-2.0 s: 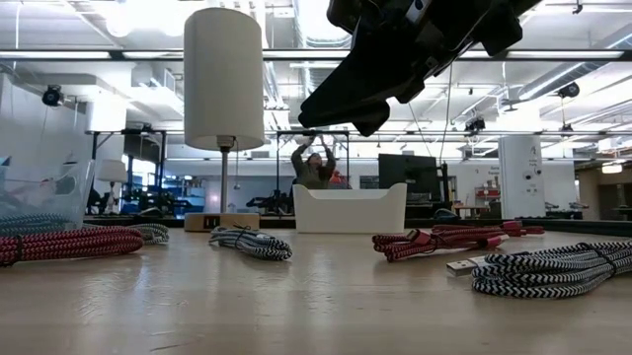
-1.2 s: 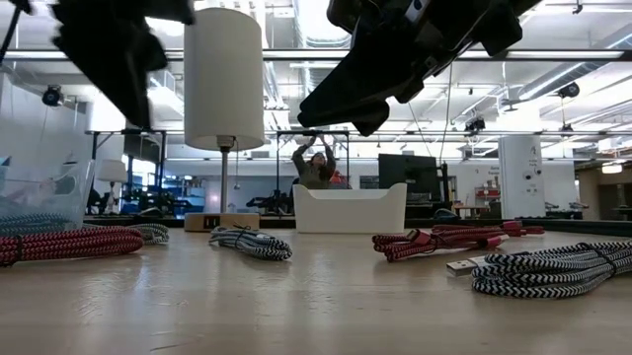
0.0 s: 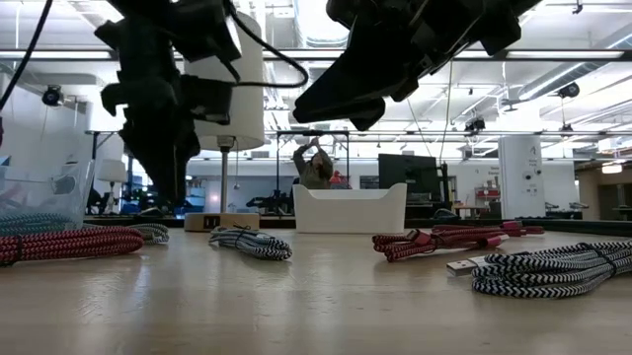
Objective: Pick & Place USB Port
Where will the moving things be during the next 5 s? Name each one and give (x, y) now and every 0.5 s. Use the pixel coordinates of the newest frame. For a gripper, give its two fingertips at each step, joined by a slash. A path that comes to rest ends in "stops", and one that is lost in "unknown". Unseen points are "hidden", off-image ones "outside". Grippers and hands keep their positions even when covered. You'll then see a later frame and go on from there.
black-and-white braided USB cable: (123, 234) hidden (133, 226) (166, 177) (245, 69) (291, 43) (298, 41) (300, 51) (319, 103) (350, 103) (358, 149)
robot's left gripper: (178, 200)/(171, 196) (156, 238)/(147, 242) (161, 233)/(161, 234) (235, 160)/(235, 160) (287, 9)/(286, 8) outside outside outside (294, 17)/(292, 8) (274, 54)/(271, 46) (260, 88)/(257, 81)
robot's right gripper: (299, 110)/(297, 117) (299, 110)/(297, 117) (299, 110)/(297, 117) (305, 69)/(304, 77) outside/(345, 7) (308, 0)/(308, 11) outside/(290, 7) (290, 15)/(290, 17) (302, 82)/(302, 84) (331, 70)/(332, 70) (340, 147)/(341, 147)

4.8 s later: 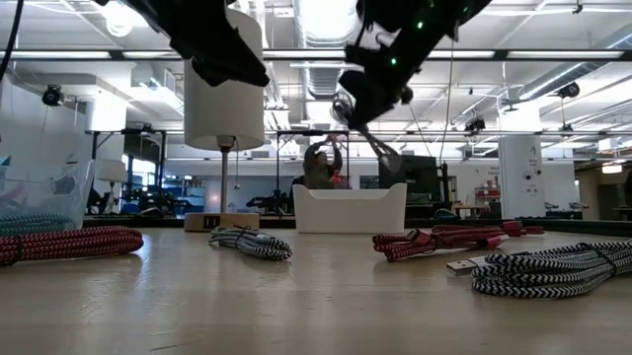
black-and-white braided USB cable: (366, 132) (347, 175) (345, 187) (346, 198) (348, 202) hidden hidden hidden hidden hidden hidden
robot's left gripper: (264, 78)/(261, 72) (262, 86)/(259, 79) (263, 85)/(260, 78) (264, 84)/(261, 77) (264, 84)/(261, 77) (263, 85)/(261, 78) (253, 101)/(251, 94) (212, 164)/(209, 159) (220, 147)/(210, 144) (241, 221)/(222, 237) (240, 242)/(227, 252)
robot's right gripper: (349, 129)/(350, 129) (332, 172)/(333, 172) (340, 205)/(341, 204) (340, 220)/(341, 219) (339, 221)/(341, 219) (331, 206)/(338, 204) (331, 166)/(338, 166) (313, 143)/(322, 148) (303, 121)/(313, 133) (316, 116)/(326, 129) (316, 116)/(326, 129)

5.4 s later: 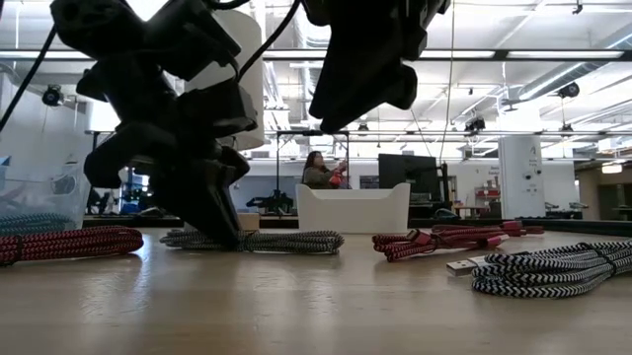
black-and-white braided USB cable: (252, 241) (267, 200) (273, 164) (287, 147) (281, 155) (297, 128) (309, 108) (308, 113) (337, 136) (355, 148) (361, 166)
robot's left gripper: (228, 248)/(226, 249) (253, 190)/(252, 190) (256, 163)/(256, 163) (274, 144)/(274, 144) (271, 146)/(271, 146) (291, 119)/(291, 118) (291, 114)/(290, 113) (292, 114)/(291, 111) (291, 119)/(290, 115) (291, 120)/(290, 116) (287, 125)/(286, 121)
robot's right gripper: (318, 117)/(325, 129) (358, 87)/(361, 94) (336, 101)/(337, 107) (331, 125)/(332, 124) (327, 118)/(328, 117) (319, 112)/(321, 112) (323, 116)/(324, 116) (326, 118)/(327, 118) (359, 142)/(360, 142) (363, 159)/(364, 159) (368, 154)/(369, 154)

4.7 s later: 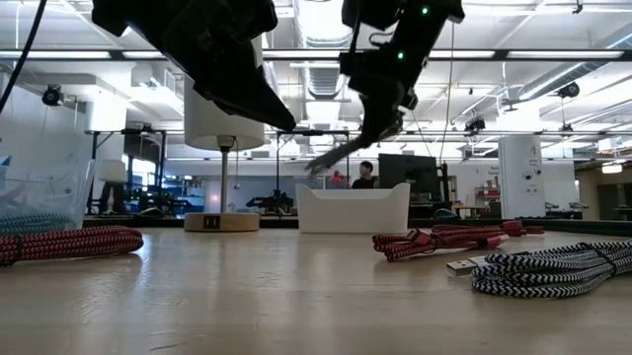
black-and-white braided USB cable: (354, 147) (365, 178) hidden hidden hidden hidden hidden hidden hidden hidden hidden
black-and-white braided USB cable: (555, 269) (555, 269) (555, 269) (555, 269) (555, 269) (555, 269) (553, 269) (551, 268) (545, 254) (463, 154) (372, 97)
robot's left gripper: (289, 123)/(288, 119) (287, 125)/(286, 121) (287, 124)/(286, 121) (287, 125)/(286, 121) (286, 126)/(285, 122) (275, 120)/(273, 114) (273, 119)/(271, 112) (275, 118)/(273, 110) stops
robot's right gripper: (364, 146)/(364, 146) (367, 179)/(369, 179) (352, 200)/(353, 200) (356, 222)/(359, 221) (346, 171)/(352, 171) (374, 118)/(375, 124) (525, 121)/(501, 136) (622, 252)/(574, 248) outside/(605, 277) (479, 126)/(478, 127) (355, 91)/(355, 91)

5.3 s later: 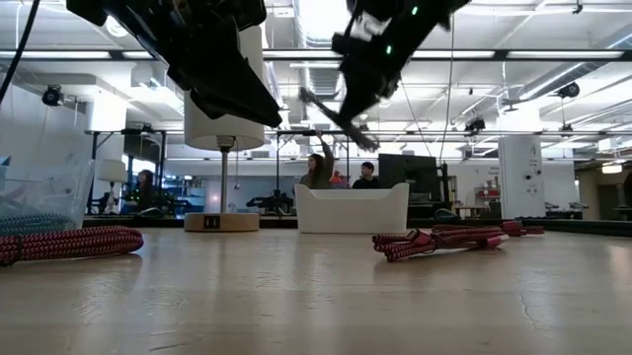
black-and-white braided USB cable: (339, 119) (345, 186) (348, 194) (350, 201) hidden hidden hidden hidden hidden hidden hidden
robot's right gripper: (338, 124)/(338, 124) (351, 191)/(352, 190) (357, 201)/(357, 201) (357, 214)/(358, 213) (354, 207)/(357, 203) (368, 173)/(372, 171) (389, 155)/(390, 154) (449, 171)/(450, 167) (478, 207)/(479, 203) (476, 230)/(477, 227) (476, 237)/(476, 237)

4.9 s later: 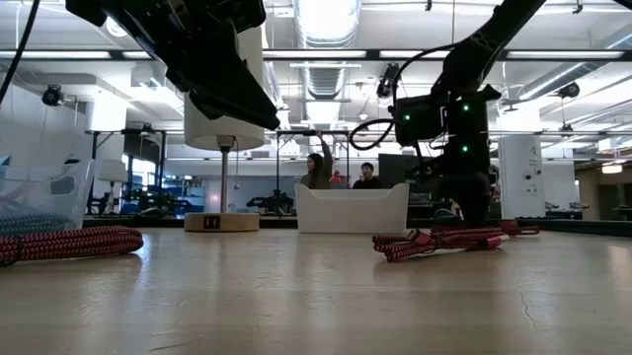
red braided USB cable: (485, 230) (506, 189) (542, 120) (624, 80) hidden hidden hidden hidden hidden hidden hidden
robot's right gripper: (477, 238)/(477, 237) (484, 214)/(485, 214) (504, 130)/(504, 130) outside outside outside outside outside outside outside (504, 72)/(501, 84)

